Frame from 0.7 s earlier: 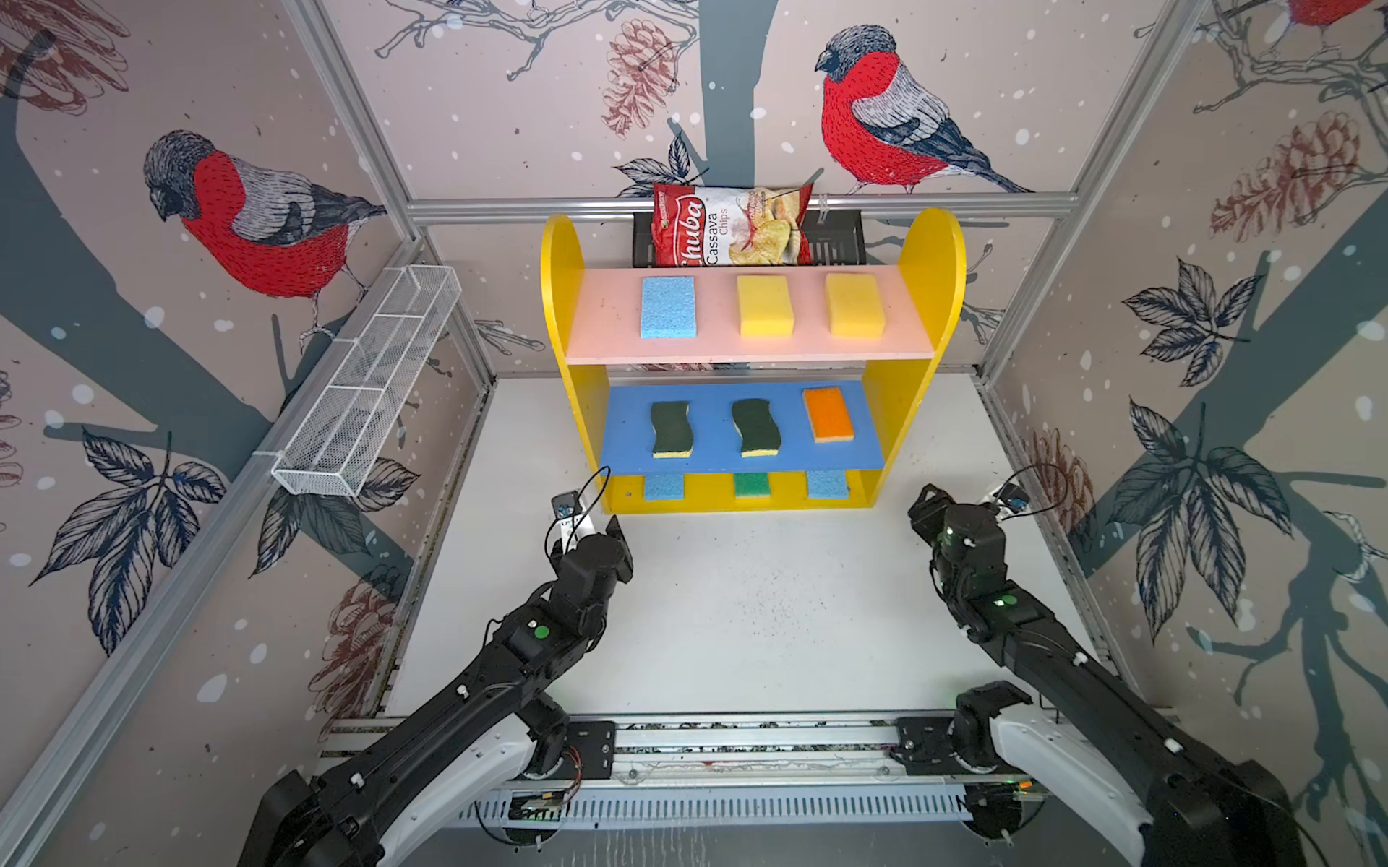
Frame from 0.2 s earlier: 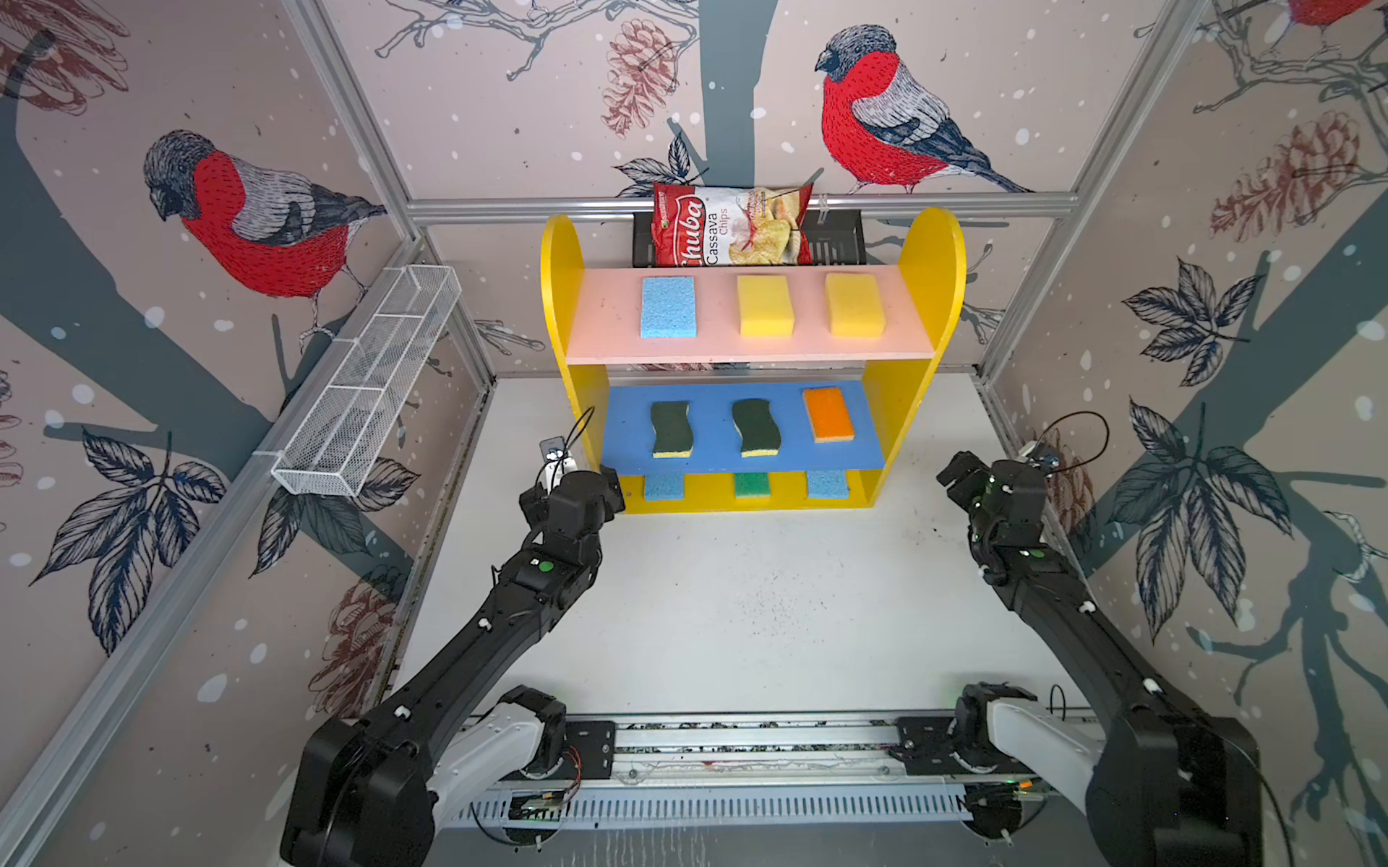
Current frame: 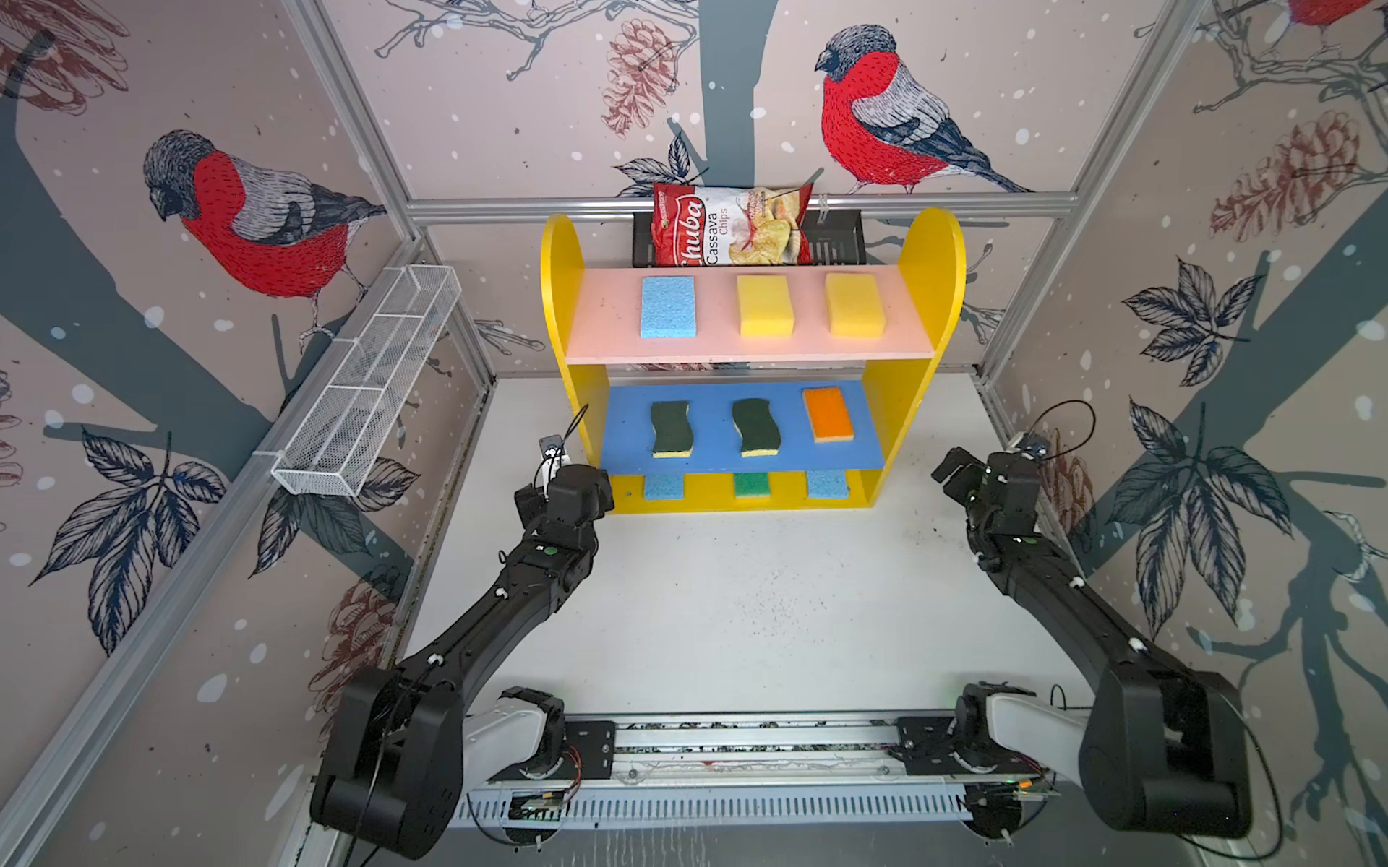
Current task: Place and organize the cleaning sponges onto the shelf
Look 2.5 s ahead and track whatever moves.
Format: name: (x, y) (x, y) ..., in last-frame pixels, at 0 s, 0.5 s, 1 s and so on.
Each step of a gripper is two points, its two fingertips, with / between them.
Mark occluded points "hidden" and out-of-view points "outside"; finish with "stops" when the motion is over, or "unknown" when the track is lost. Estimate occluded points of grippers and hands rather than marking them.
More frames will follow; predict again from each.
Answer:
robot's left gripper: (533, 485)/(588, 471) (514, 505)/(566, 491) (511, 500)/(563, 484) (526, 504)/(578, 495) (529, 488)/(582, 481) (532, 486)/(585, 480)
robot's right gripper: (951, 452)/(1000, 483) (937, 467)/(988, 490) (934, 474)/(986, 493) (919, 480)/(973, 492) stops

